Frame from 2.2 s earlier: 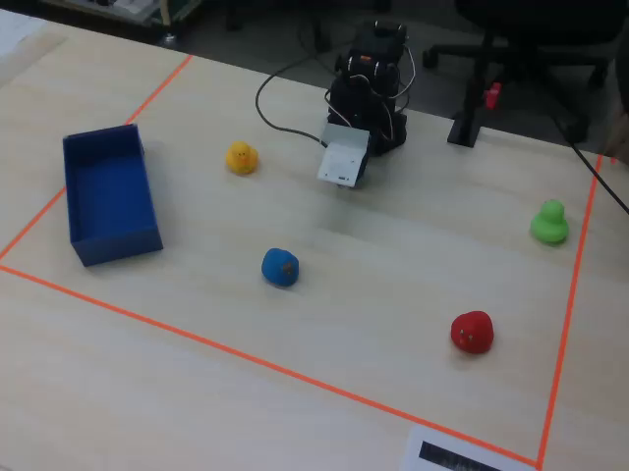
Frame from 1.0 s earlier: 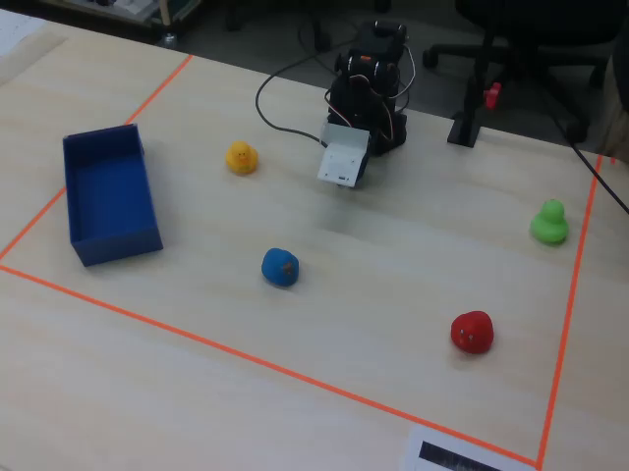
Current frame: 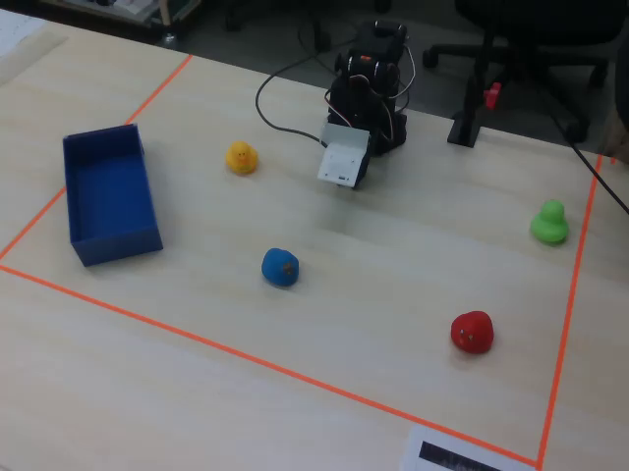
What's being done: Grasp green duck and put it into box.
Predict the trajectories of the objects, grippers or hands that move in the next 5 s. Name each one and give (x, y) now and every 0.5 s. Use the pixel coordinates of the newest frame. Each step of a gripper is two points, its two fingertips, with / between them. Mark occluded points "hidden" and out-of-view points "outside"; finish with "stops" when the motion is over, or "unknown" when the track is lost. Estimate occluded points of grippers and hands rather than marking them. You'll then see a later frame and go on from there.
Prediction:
black robot gripper: (339, 184)/(354, 189) (339, 184)/(354, 189) (396, 178)/(420, 176) (483, 165)/(517, 149) (502, 183)/(537, 169) (521, 200)/(556, 189) (532, 216)/(568, 207) (531, 227)/(568, 220) (530, 234)/(566, 228) (530, 236)/(562, 231) (532, 236)/(559, 232)

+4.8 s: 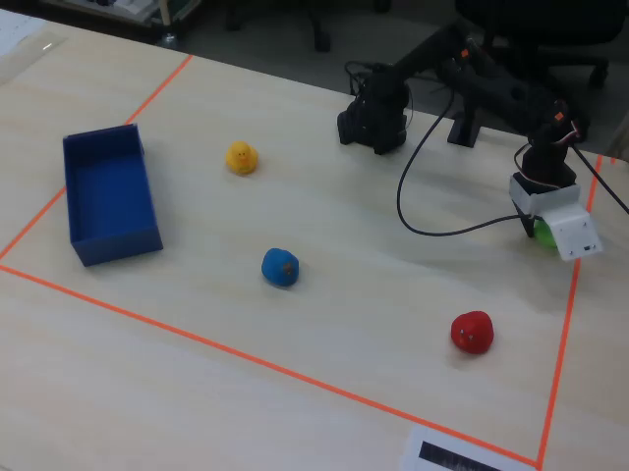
green duck: (551, 228) (549, 231) (406, 174) (195, 134) (109, 141) (104, 158) (114, 154) (108, 166) (97, 183) stops
black robot gripper: (531, 237)/(559, 233) (533, 235)/(558, 231) (390, 171)/(420, 178) (190, 134)/(201, 143) (110, 141)/(112, 152) (108, 161)/(108, 172) (109, 145)/(107, 165) (153, 134)/(155, 148) (208, 126)/(214, 131) (290, 160)/(298, 163) (340, 182)/(351, 185)

